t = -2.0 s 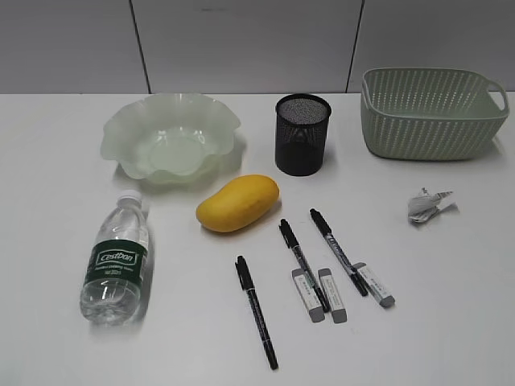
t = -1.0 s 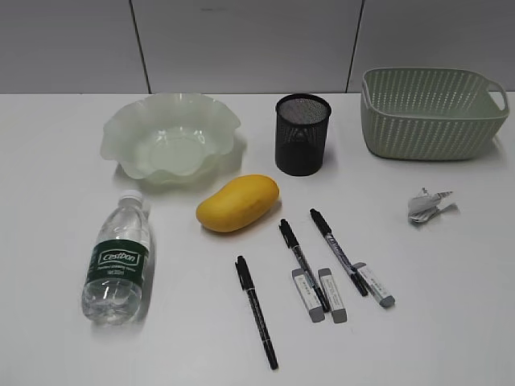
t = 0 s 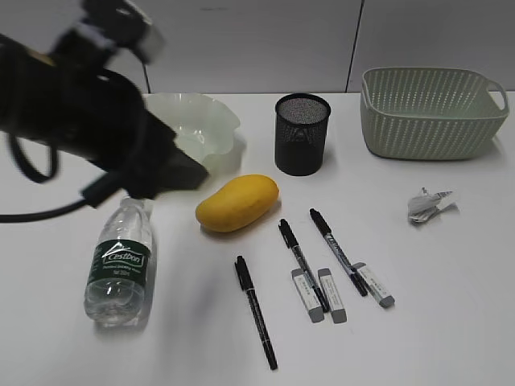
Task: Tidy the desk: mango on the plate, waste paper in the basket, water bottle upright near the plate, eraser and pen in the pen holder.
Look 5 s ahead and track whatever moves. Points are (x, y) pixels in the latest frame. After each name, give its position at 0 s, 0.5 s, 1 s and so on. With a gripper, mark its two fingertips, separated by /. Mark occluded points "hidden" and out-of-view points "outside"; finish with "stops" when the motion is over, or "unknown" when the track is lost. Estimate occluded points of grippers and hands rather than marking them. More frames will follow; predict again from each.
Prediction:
yellow mango: (237, 203) (237, 203) (239, 205) (243, 208) (167, 82) (169, 137) (190, 147) stops
robot's left gripper: (167, 141)/(193, 173) (228, 160)/(254, 199) (234, 185)/(256, 223) (237, 189)/(256, 220) (152, 72)/(183, 94) (156, 125)/(184, 144) (149, 77)/(185, 92) outside outside stops
robot's right gripper: outside outside outside outside outside outside outside outside outside outside (417, 190)/(460, 197)

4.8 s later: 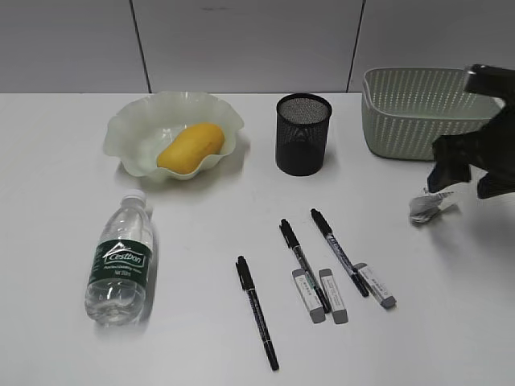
crumpled waste paper: (428, 206) (427, 207) (451, 123) hidden (413, 117) stops
water bottle with green label: (121, 259) (121, 259) (121, 259) (121, 259) (121, 259) (118, 258) (114, 256) (109, 255) (111, 188) stops
robot's left gripper: outside outside outside outside outside outside (112, 212)/(149, 214) (126, 227)/(156, 227) (74, 135)/(102, 142) (90, 151)/(118, 161) outside/(4, 129)
robot's right gripper: (439, 185)/(485, 190) (430, 199)/(435, 200) (460, 34)/(467, 33) (507, 66)/outside outside stops

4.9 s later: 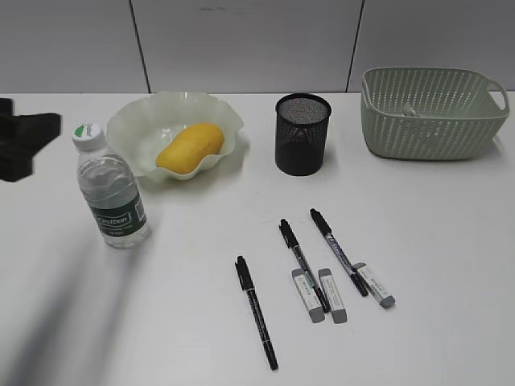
black marker pen: (338, 252) (338, 252) (338, 252) (339, 251) (341, 251) (313, 129) (311, 123) (307, 126) (299, 133) stops
grey and white eraser: (373, 285) (373, 285) (373, 285) (374, 285) (376, 285) (411, 272) stops
robot's left gripper: (11, 115)/(53, 128) outside outside outside outside outside outside outside outside outside (208, 173)/(242, 186)
robot's right gripper: outside outside (491, 238)/outside (315, 219)/(340, 206) (313, 221)/(321, 216) (294, 88)/(300, 86) (322, 35)/(328, 34) (317, 54)/(356, 48) outside outside outside

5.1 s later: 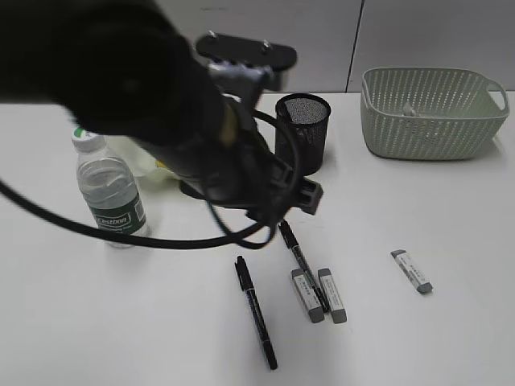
black marker pen: (257, 311) (257, 311) (250, 307) (280, 127) (289, 45) (306, 91) (299, 113) (295, 126) stops
robot's left gripper: (239, 194)/(277, 207) (229, 263)/(267, 266) (250, 277)/(260, 277) (311, 63)/(321, 65) outside (320, 54)/(327, 56) (315, 42)/(341, 48) (282, 26)/(291, 27) (160, 91)/(168, 98) outside/(17, 118) outside

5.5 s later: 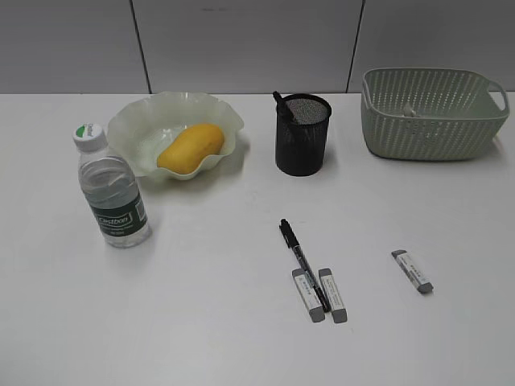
black marker pen: (304, 265) (304, 265) (304, 265) (304, 265) (288, 213) (298, 106) (306, 87) (307, 121) stops
grey and white eraser: (332, 295) (332, 295) (332, 295) (332, 295) (361, 281) (373, 275) stops
robot's left gripper: outside outside outside outside outside outside outside outside outside outside (226, 103)/(265, 114)
robot's right gripper: outside outside (364, 207)/(388, 197) (273, 234)/(301, 221) (276, 236)/(284, 232) outside (299, 53)/(310, 51) (342, 25)/(382, 16) outside outside outside

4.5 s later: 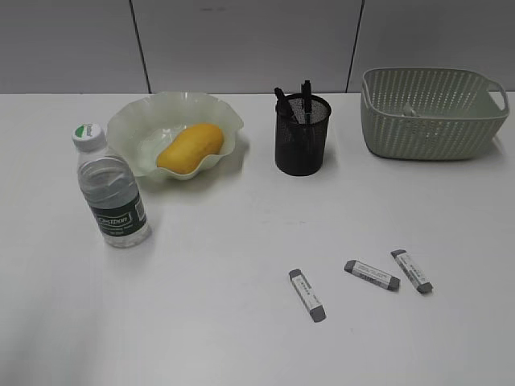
robot's left gripper: outside (211, 91)/(249, 102) (285, 296)/(323, 302) (294, 281)/(330, 282) (304, 248)/(310, 249) (326, 18)/(332, 20) (311, 60)/(323, 64) outside outside/(28, 92) outside outside

